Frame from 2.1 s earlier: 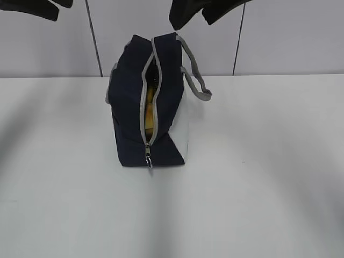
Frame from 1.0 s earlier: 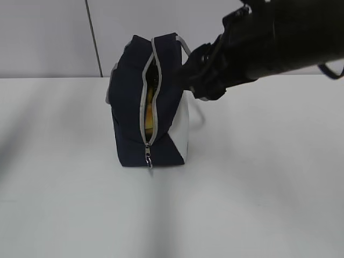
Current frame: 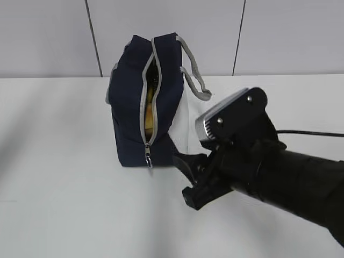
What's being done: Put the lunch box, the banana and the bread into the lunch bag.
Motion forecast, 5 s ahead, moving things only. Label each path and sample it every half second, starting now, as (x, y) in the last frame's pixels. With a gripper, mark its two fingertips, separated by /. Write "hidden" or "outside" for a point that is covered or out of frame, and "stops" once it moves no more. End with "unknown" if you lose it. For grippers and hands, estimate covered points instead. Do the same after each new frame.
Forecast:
robot's left gripper: outside (40, 15)/(56, 7) (75, 83)/(88, 79) (77, 77)/(89, 74) (65, 76)/(74, 70) (65, 76)/(74, 70) (67, 76)/(75, 70) (70, 77)/(78, 70) stops
robot's right gripper: (176, 157)/(197, 138) (159, 185)/(176, 169) (154, 177)/(169, 164) (145, 178)/(157, 166) (141, 171)/(153, 161) (146, 169)/(148, 167) (146, 168)/(147, 167) (146, 171)/(148, 169) (146, 166)/(148, 164) stops

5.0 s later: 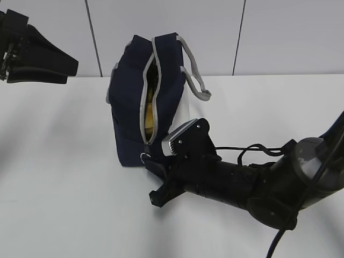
navy and white lunch bag: (149, 102) (149, 102) (149, 102) (149, 102) (148, 102) (147, 100) (144, 97) (143, 94) (144, 94) (140, 90) (140, 91)
robot's left gripper: (69, 76)/(77, 69) (69, 76)/(77, 69) (69, 76)/(77, 69) (69, 76)/(77, 69) (70, 78)/(77, 71) (70, 78)/(77, 71) (70, 78)/(77, 71) (70, 78)/(77, 71) (70, 74)/(77, 69) (80, 74)/(87, 69) (86, 67)/(94, 65)
robot's right gripper: (146, 164)/(146, 164) (149, 164)/(149, 164) (152, 165)/(152, 165) (144, 159)/(144, 159) (143, 141)/(143, 141) (138, 108)/(138, 108) (126, 81)/(126, 81) (139, 45)/(139, 45) (138, 35)/(138, 35) (129, 20)/(129, 20) (129, 28)/(129, 28)

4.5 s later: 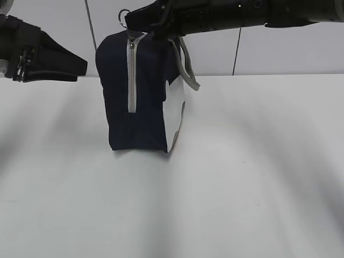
navy and white lunch bag: (140, 90) (140, 91) (141, 92) (141, 94) (141, 94) (141, 95) (141, 95) (141, 95) (139, 100) (137, 103) (137, 105)
robot's left gripper: (80, 75)/(87, 69) (85, 66)/(94, 64) (95, 69)/(103, 71) (99, 71)/(105, 71) (106, 74)/(111, 74) (110, 75)/(111, 75) (111, 77)/(111, 77) (112, 84)/(112, 84) (112, 95)/(112, 95) (109, 97)/(109, 97) (107, 97)/(107, 97)
robot's right gripper: (130, 20)/(130, 20) (129, 28)/(129, 28) (129, 29)/(129, 29) (129, 28)/(129, 28) (129, 29)/(129, 29) (129, 29)/(129, 29) (131, 17)/(131, 17) (138, 5)/(138, 5) (133, 9)/(133, 9) (128, 16)/(128, 16) (137, 31)/(137, 31)

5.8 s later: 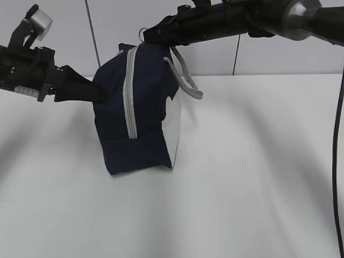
navy and white lunch bag: (138, 109) (137, 107) (135, 111) (133, 115) (131, 116) (131, 116) (131, 116) (131, 116) (131, 116) (131, 116) (133, 115)
robot's left gripper: (107, 97)/(107, 97) (106, 99)/(106, 99) (103, 111)/(103, 111) (95, 122)/(95, 122) (95, 115)/(98, 115) (85, 76)/(93, 69) (73, 45)/(83, 33) (101, 48)/(111, 35) (114, 57)/(122, 47) (116, 54)/(120, 49) (118, 49)/(118, 49)
robot's right gripper: (149, 36)/(149, 36) (153, 21)/(153, 21) (152, 27)/(152, 27) (149, 30)/(149, 30) (144, 33)/(144, 33) stops

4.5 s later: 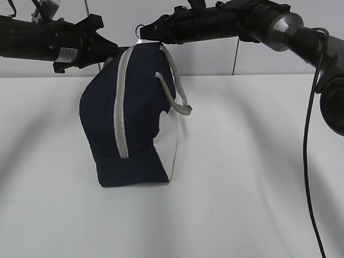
robot's left gripper: (116, 54)/(120, 49) (118, 49)/(118, 48) (124, 45)/(124, 45) (123, 41)/(123, 41) (122, 44)/(122, 43) (121, 45)/(122, 45) (122, 45)/(122, 45) (122, 45)/(122, 45) (118, 40)/(127, 36) (100, 46)/(110, 38) (66, 47)/(80, 40)
robot's right gripper: (144, 33)/(144, 33) (144, 33)/(144, 33) (144, 33)/(144, 33) (145, 33)/(145, 33) (144, 43)/(144, 43) (146, 54)/(146, 54) (147, 58)/(147, 58) (147, 58)/(147, 58) (143, 51)/(155, 55) (142, 25)/(157, 29) (154, 23)/(171, 26)

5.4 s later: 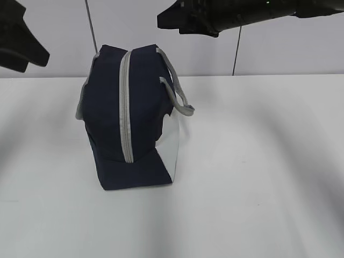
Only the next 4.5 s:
robot's left gripper: (29, 64)/(46, 59) outside/(12, 114) outside outside outside outside stops
robot's right gripper: (160, 23)/(177, 27) (193, 27)/(215, 28) (167, 68)/(192, 53) (209, 110)/(231, 91) (217, 131)/(241, 112) (319, 153)/(341, 124) outside stops

